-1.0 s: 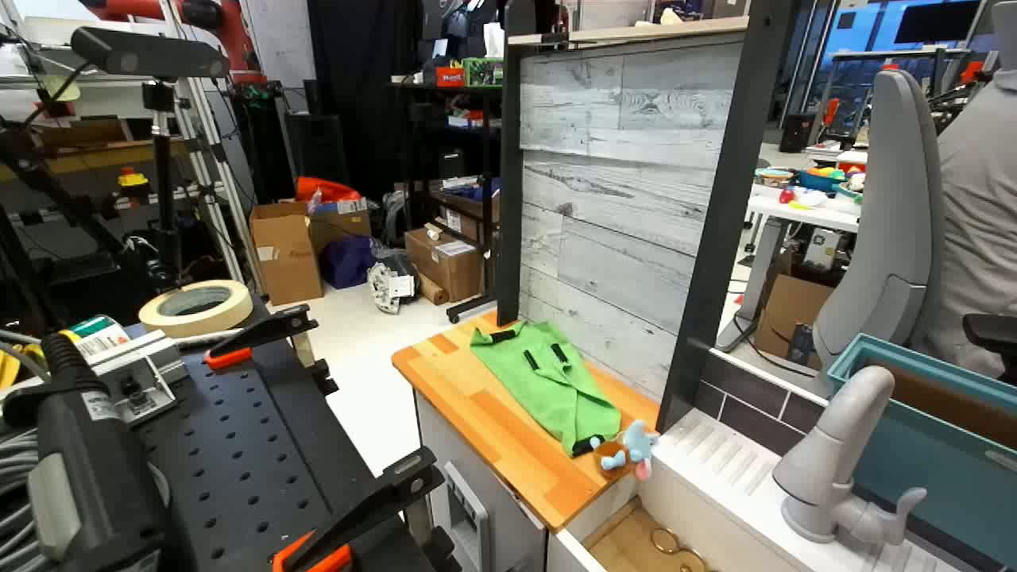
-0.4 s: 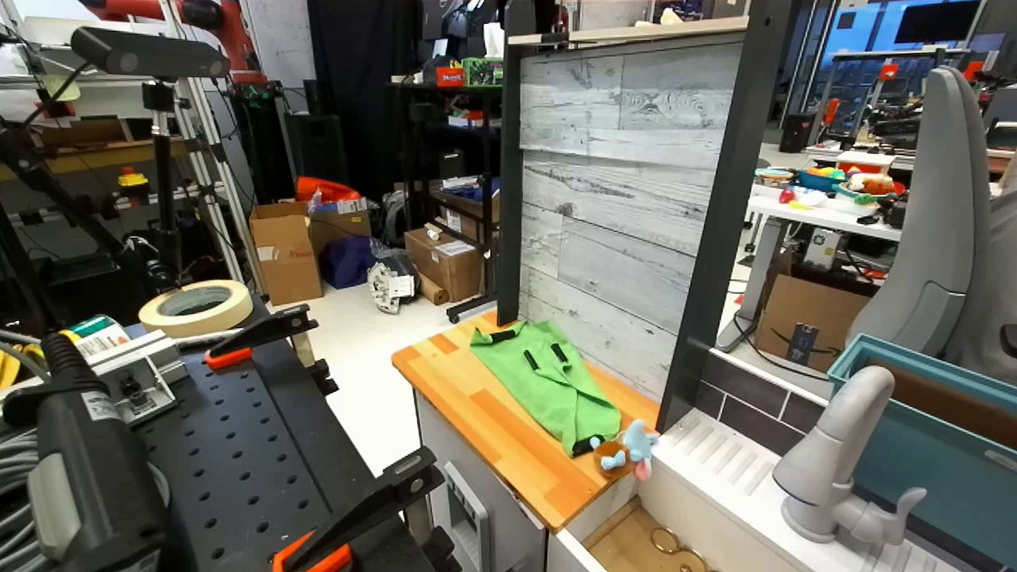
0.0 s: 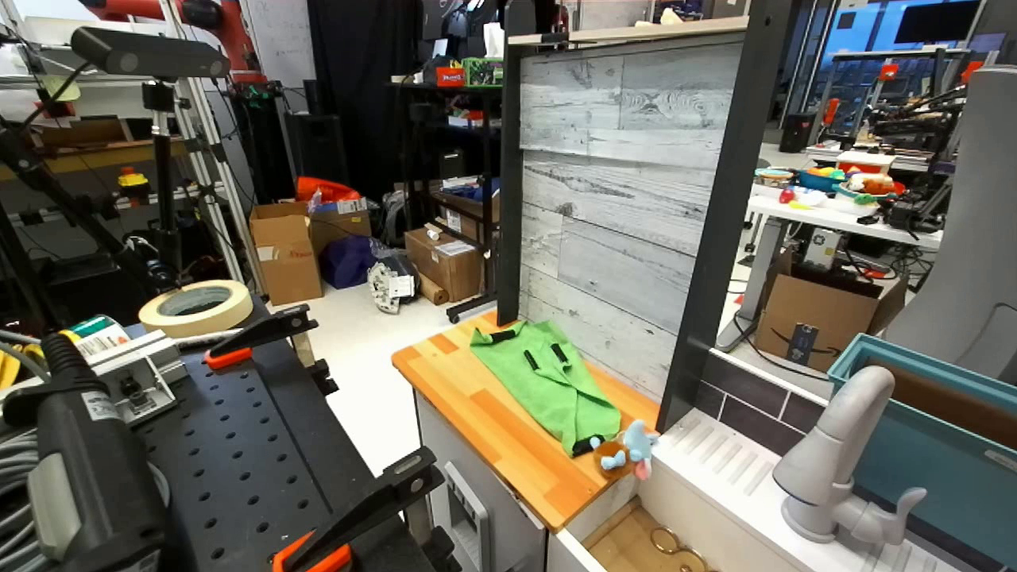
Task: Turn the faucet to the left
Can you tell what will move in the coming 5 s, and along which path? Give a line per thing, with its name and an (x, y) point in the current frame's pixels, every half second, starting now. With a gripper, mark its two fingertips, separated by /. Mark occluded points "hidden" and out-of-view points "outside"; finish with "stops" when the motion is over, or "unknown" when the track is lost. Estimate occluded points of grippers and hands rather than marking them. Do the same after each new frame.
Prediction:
gripper: outside outside outside outside (603, 7)/(482, 41) (705, 145)/(578, 140) (819, 277)/(674, 242) (839, 307)/(693, 266) (838, 314)/(693, 271) (887, 336)/(734, 289) (915, 393)/(765, 334)

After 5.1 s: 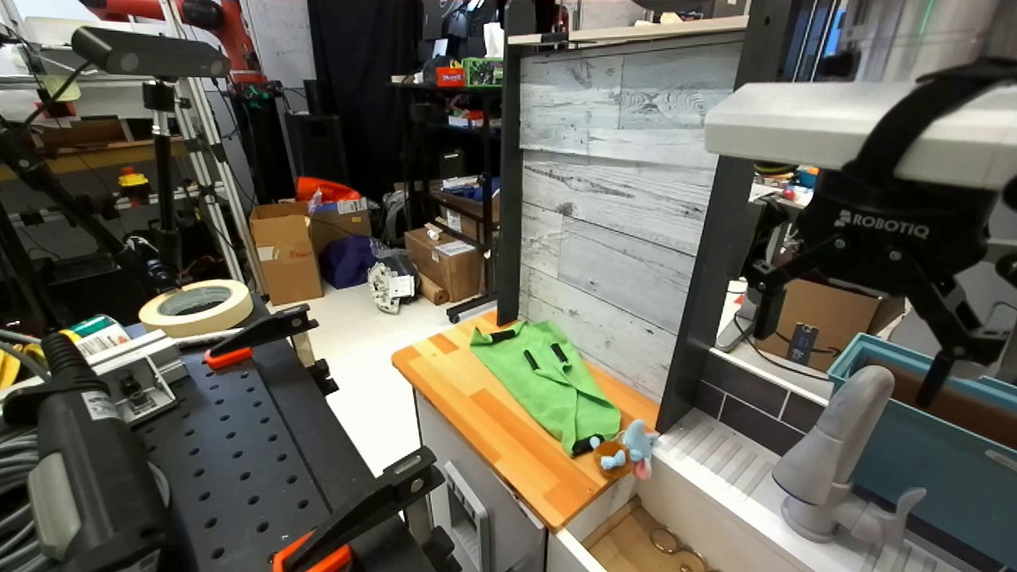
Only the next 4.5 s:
gray toy faucet: (836, 454) (836, 454) (836, 454) (834, 454) (828, 451) (823, 446) (818, 441) (815, 437) stops
gripper: (917, 401)/(768, 341) (927, 446)/(783, 379) (898, 456)/(777, 394) (847, 446)/(803, 420) (828, 440)/(800, 421) (802, 423)/(781, 402) (784, 403)/(771, 384) (779, 392)/(770, 374) (778, 384)/(772, 367) (811, 373)/(801, 344)

